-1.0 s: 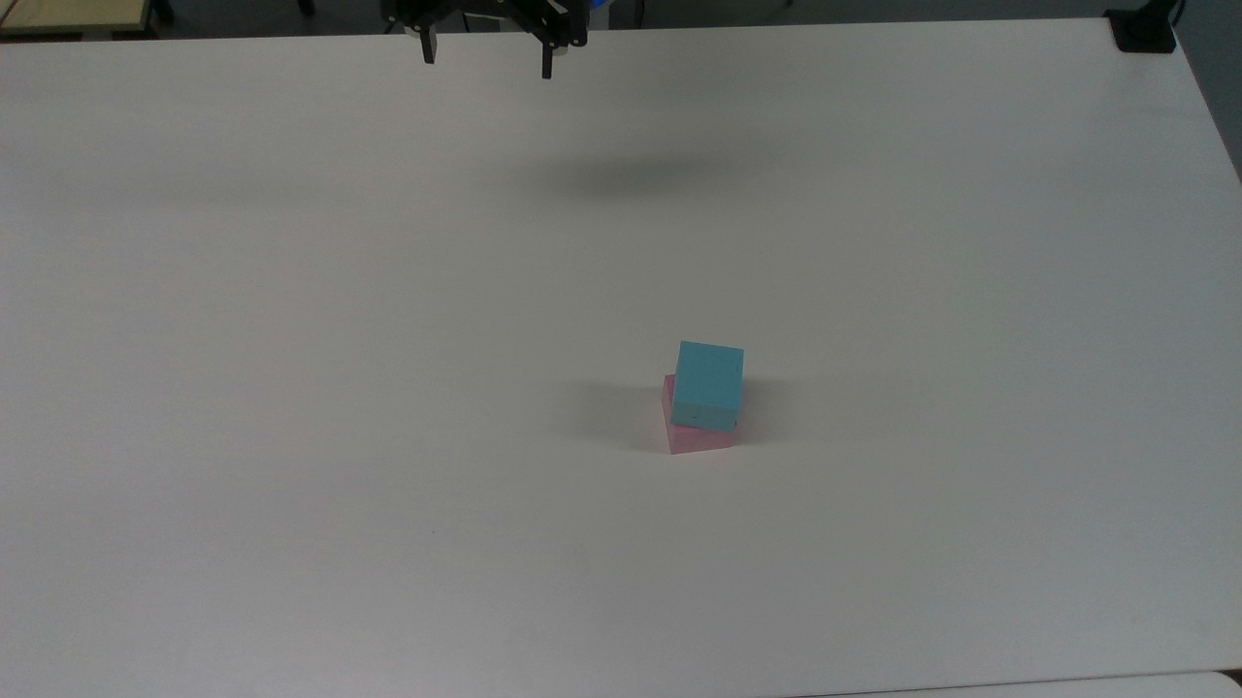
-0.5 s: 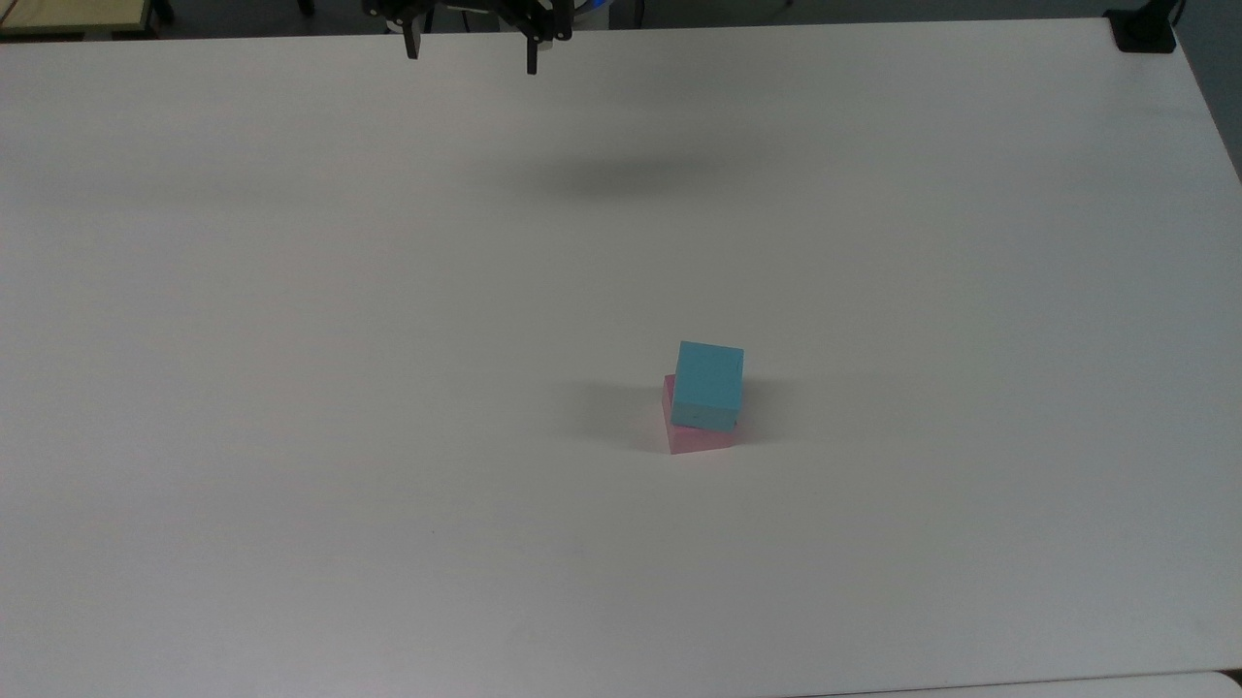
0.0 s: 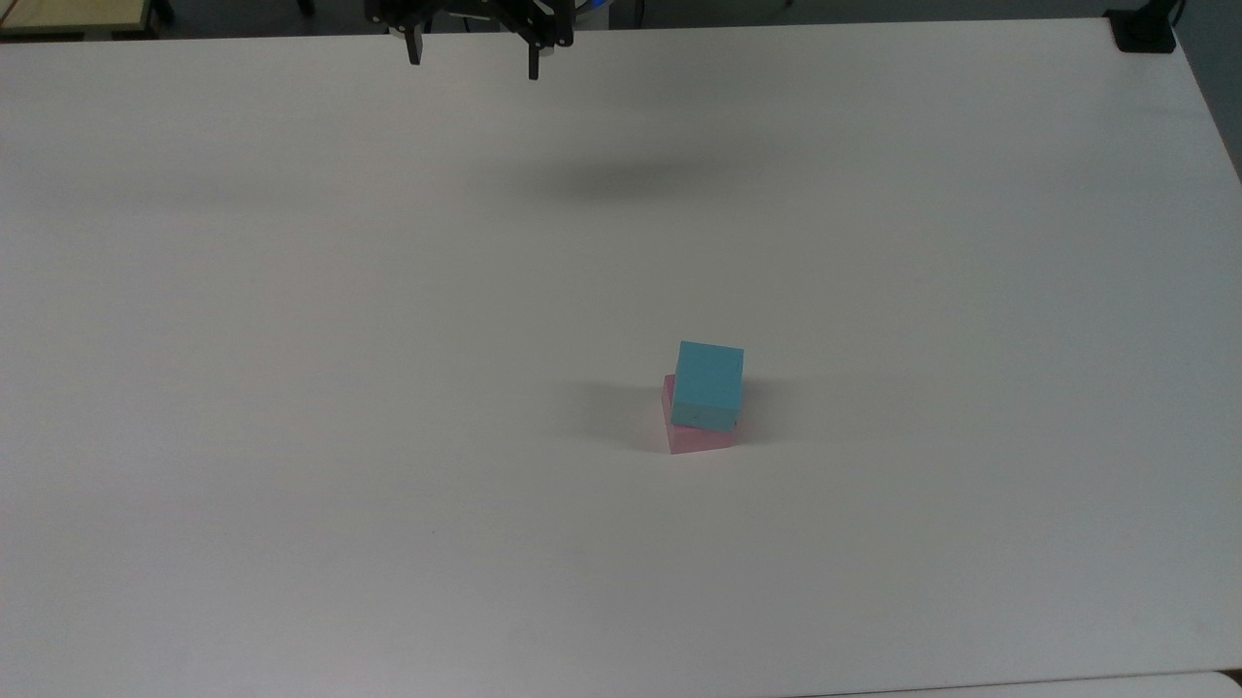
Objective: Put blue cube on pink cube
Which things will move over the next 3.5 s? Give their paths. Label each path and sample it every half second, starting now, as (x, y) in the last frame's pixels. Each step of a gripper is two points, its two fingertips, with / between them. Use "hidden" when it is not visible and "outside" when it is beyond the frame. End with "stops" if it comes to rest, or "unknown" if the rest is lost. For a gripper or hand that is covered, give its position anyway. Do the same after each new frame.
black robot gripper: (415, 64)/(534, 80) (425, 70)/(542, 84) (433, 76)/(550, 88) (460, 124)/(576, 134) (512, 227)/(627, 244) (515, 231)/(630, 248) (514, 218)/(631, 235) (510, 194)/(627, 209)

